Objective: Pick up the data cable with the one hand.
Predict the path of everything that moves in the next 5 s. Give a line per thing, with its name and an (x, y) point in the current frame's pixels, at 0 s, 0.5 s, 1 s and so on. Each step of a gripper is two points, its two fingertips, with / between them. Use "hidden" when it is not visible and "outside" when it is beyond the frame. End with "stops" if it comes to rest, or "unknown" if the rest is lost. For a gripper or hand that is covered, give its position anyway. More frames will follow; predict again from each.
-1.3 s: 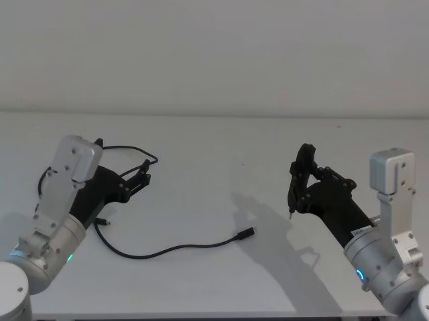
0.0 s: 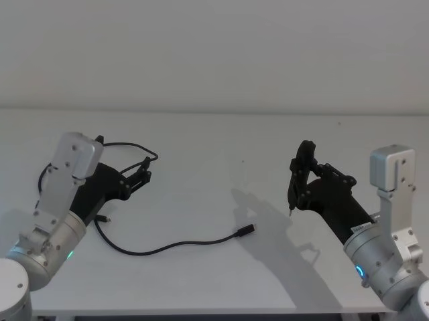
robot's left gripper: (102, 138)/(146, 160) (119, 145)/(160, 171) (132, 160)/(164, 192) (145, 179)/(170, 214) (162, 193)/(182, 231) (168, 204)/(187, 241) (174, 211)/(192, 248) (178, 217)/(197, 253) (181, 221)/(198, 253) (185, 230)/(194, 246) (186, 236)/(188, 239)

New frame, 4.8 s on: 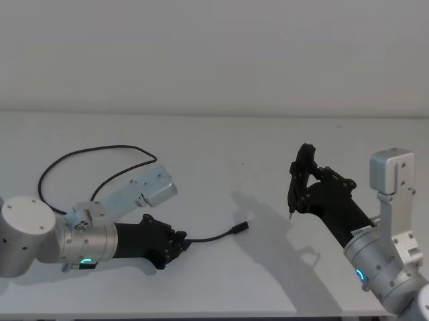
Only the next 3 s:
black data cable: (132, 198) (132, 195) (133, 190) (136, 186) stops
black voltage tester pen: (300, 179) (299, 169) (297, 153) (291, 137) (284, 131) (279, 131) (278, 132)
robot's left gripper: (186, 234)/(189, 241) (187, 236)/(189, 239) (196, 220)/(198, 223) (200, 211)/(202, 215) (201, 209)/(203, 212) stops
robot's right gripper: (294, 162)/(306, 158) (294, 160)/(306, 156) (293, 136)/(305, 132) (287, 119)/(299, 115) (278, 115)/(290, 112) (275, 114)/(286, 111) (274, 113)/(285, 110)

